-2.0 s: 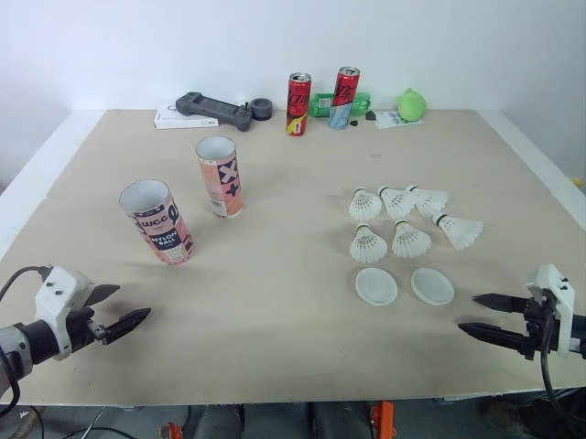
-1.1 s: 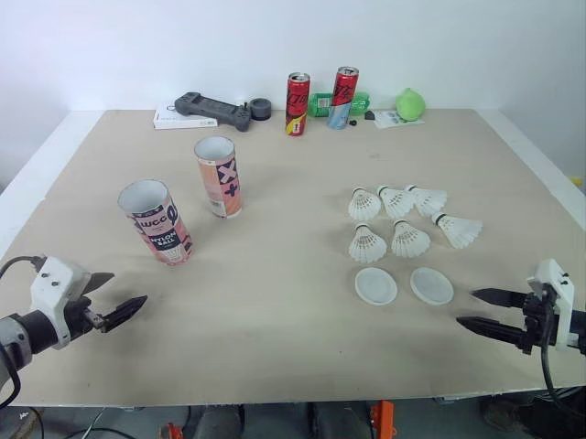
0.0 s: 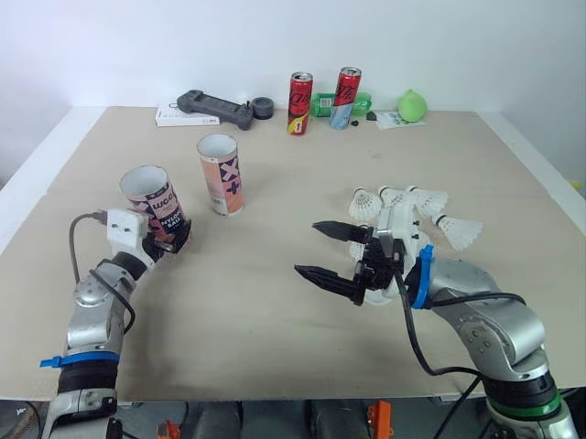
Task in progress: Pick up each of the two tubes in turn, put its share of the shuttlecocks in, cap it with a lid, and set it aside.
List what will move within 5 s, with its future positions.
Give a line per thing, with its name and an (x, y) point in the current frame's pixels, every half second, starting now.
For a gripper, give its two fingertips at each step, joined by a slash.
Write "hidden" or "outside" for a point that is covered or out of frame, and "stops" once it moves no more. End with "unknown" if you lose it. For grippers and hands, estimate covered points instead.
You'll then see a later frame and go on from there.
pink tube with nylon ball label: (156, 209) (155, 210) (158, 215) (170, 215) (176, 214) (179, 215) (186, 218) (194, 221) (201, 221) (213, 222) (221, 223)
white shuttlecock: (367, 243) (367, 243) (367, 243) (367, 243) (363, 239) (347, 230) (293, 218) (239, 207) hidden hidden hidden
left gripper: (149, 211)/(190, 219) (147, 211)/(187, 219) (136, 209)/(171, 230) (151, 205)/(180, 233) (156, 205)/(186, 233) (158, 207)/(189, 234) (168, 209)/(194, 237) (177, 212)/(199, 240) (184, 212)/(206, 240) (197, 211)/(215, 240) (205, 211)/(221, 241)
right gripper: (294, 267)/(312, 225) (301, 272)/(326, 238) (328, 253)/(367, 239) (327, 241)/(364, 234) (337, 235)/(359, 231) (335, 238)/(346, 235) (285, 227)/(296, 223) (235, 217)/(245, 212) (269, 222)/(295, 205) (335, 233)/(375, 221) (370, 238)/(409, 233)

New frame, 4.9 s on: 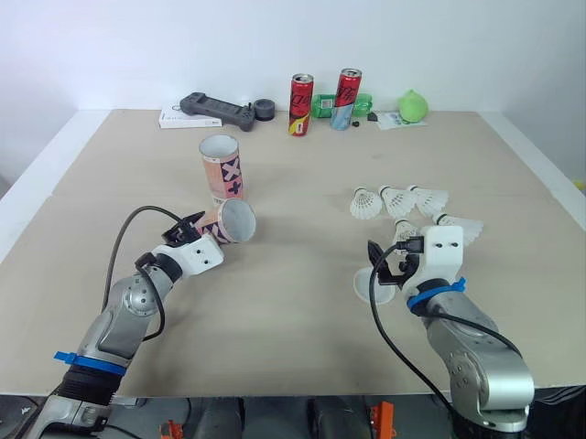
white shuttlecock: (409, 239) (409, 239) (405, 234) (327, 209) (264, 210) (239, 220) stops
white shuttlecock: (364, 204) (364, 204) (364, 204) (364, 204) (364, 204) (364, 204) hidden hidden (353, 194) (299, 171) (257, 216)
right gripper: (368, 241)/(409, 234) (378, 229)/(407, 230) (388, 230)/(396, 229) (316, 214)/(323, 212) (256, 224)/(264, 213) (290, 219)/(315, 209) (326, 204)/(358, 199) (333, 198)/(354, 195) (339, 192)/(345, 190) (294, 179)/(299, 177) (252, 228)/(257, 225)

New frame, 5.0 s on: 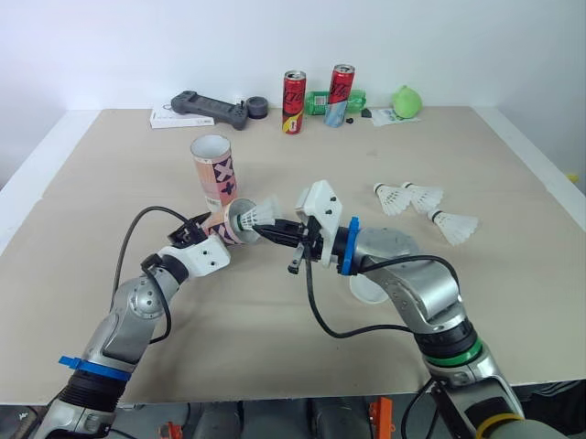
pink tube with nylon ball label: (229, 224) (229, 223) (229, 222) (227, 222) (233, 222) (254, 217) (280, 233) (282, 234) (285, 232) stops
white shuttlecock: (257, 216) (248, 218) (242, 219) hidden (243, 218) (256, 206) (278, 216) (280, 218) (284, 215) (287, 215) hidden
white shuttlecock: (457, 230) (457, 230) (452, 227) (445, 223) stops
white round lid: (370, 284) (370, 284) (370, 284) (370, 284) (370, 284) (370, 284) (370, 284) (363, 269) (335, 204) (298, 200) (294, 205)
left gripper: (211, 212)/(229, 241) (213, 211)/(230, 241) (212, 211)/(229, 240) (207, 212)/(227, 240) (214, 214)/(237, 240) (235, 219)/(270, 235) (269, 238)/(304, 252) (270, 239)/(305, 253) (272, 236)/(305, 249) stops
right gripper: (252, 228)/(257, 225) (246, 225)/(249, 222) (232, 225)/(234, 221) (219, 226)/(220, 222) (252, 222)/(254, 216) (336, 234)/(338, 213) (360, 275)/(366, 246) (357, 254)/(359, 250) (330, 183)/(332, 179) (288, 180)/(288, 173) (281, 189)/(280, 183)

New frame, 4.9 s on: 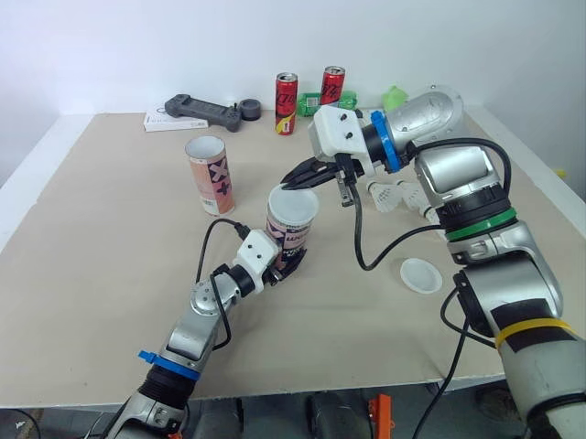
pink tube with nylon ball label: (287, 232) (288, 232) (288, 232) (288, 232) (288, 232) (287, 233) (285, 235) (280, 237) (276, 236) (270, 234) (258, 229)
white round lid: (294, 204) (293, 207) (293, 208) (292, 209) (292, 208) (289, 210) (286, 214) (280, 214) (275, 211) (270, 210) (256, 204)
left gripper: (274, 234)/(307, 249) (274, 234)/(307, 249) (274, 234)/(307, 249) (274, 234)/(307, 249) (274, 234)/(307, 249) (273, 235)/(306, 249) (270, 236)/(303, 251) (266, 238)/(301, 253) (257, 243)/(288, 264) (235, 250)/(260, 278) (214, 250)/(242, 276)
right gripper: (281, 188)/(280, 182) (282, 191)/(281, 185) (283, 193)/(282, 187) (289, 206)/(276, 163) (283, 169)/(277, 129) (281, 200)/(278, 182) (279, 221)/(277, 216) (293, 219)/(293, 202) (301, 233)/(311, 200) (267, 266)/(287, 235) (246, 261)/(269, 236)

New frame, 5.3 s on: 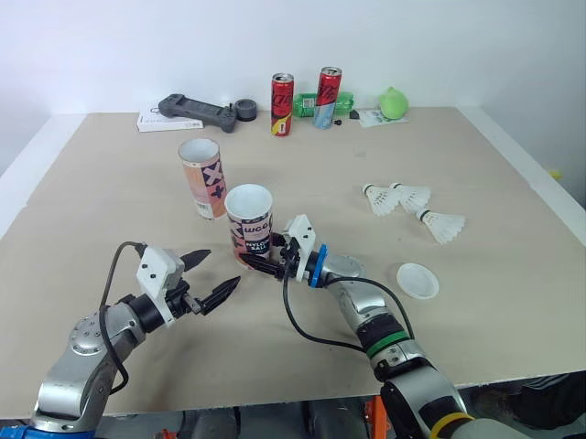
pink tube with nylon ball label: (250, 227) (384, 203) (517, 178) (575, 236) (575, 240) (571, 241) (567, 243) stops
pink tube with cross pattern: (211, 177) (211, 177) (211, 177) (211, 177) (211, 177) (211, 177) (211, 177) (214, 176) (214, 174) (202, 176) (215, 192)
white round lid: (248, 201) (400, 174) (551, 146) hidden hidden hidden hidden hidden hidden hidden hidden
left gripper: (211, 251)/(241, 276) (264, 224)/(291, 253) (316, 198)/(341, 230) (362, 207)/(381, 248) (352, 215)/(372, 254) (278, 215)/(308, 238) (204, 216)/(244, 222) (195, 203)/(235, 204) (200, 190)/(238, 190) (187, 189)/(224, 190) (195, 189)/(222, 205)
right gripper: (239, 254)/(263, 234) (354, 227)/(386, 219) (469, 199)/(509, 205) (532, 249)/(570, 240) (528, 245)/(577, 247) (437, 235)/(479, 225) (345, 224)/(381, 203) (294, 216)/(326, 192) (284, 215)/(315, 191) (307, 219)/(341, 200) (330, 209)/(364, 198)

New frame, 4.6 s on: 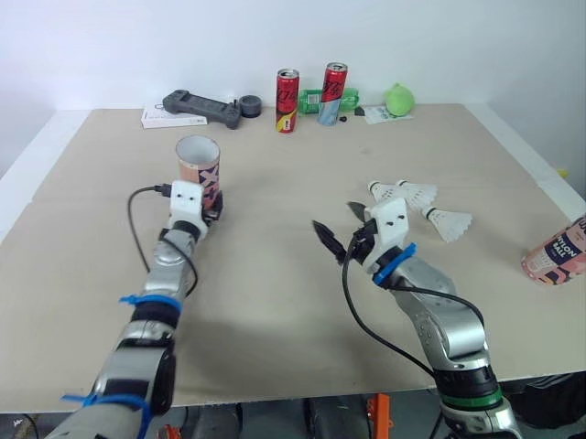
pink tube with cross pattern: (200, 177) (218, 195) (234, 210) (238, 213) (245, 218) (250, 216) (255, 215) (259, 214) stops
white shuttlecock: (385, 198) (385, 198) (385, 197) (368, 188) (322, 181) (289, 208) hidden hidden hidden hidden hidden
white shuttlecock: (445, 223) (445, 223) (445, 223) (445, 223) (445, 223) (445, 223) (445, 223) (445, 223) (446, 223) (425, 218) (309, 205)
left gripper: (184, 189)/(221, 191) (198, 189)/(223, 208) (210, 188)/(225, 222) (214, 193)/(228, 225) (221, 202)/(236, 231) (226, 202)/(241, 229) (231, 203)/(246, 228) (235, 203)/(250, 228) stops
right gripper: (312, 220)/(348, 202) (334, 207)/(368, 198) (356, 194)/(383, 193) (354, 187)/(362, 186) (314, 191)/(320, 189) (281, 225)/(292, 213) (338, 234)/(367, 219) (427, 228)/(468, 227) (424, 217)/(451, 213) (412, 219)/(420, 217) (301, 214)/(307, 212)

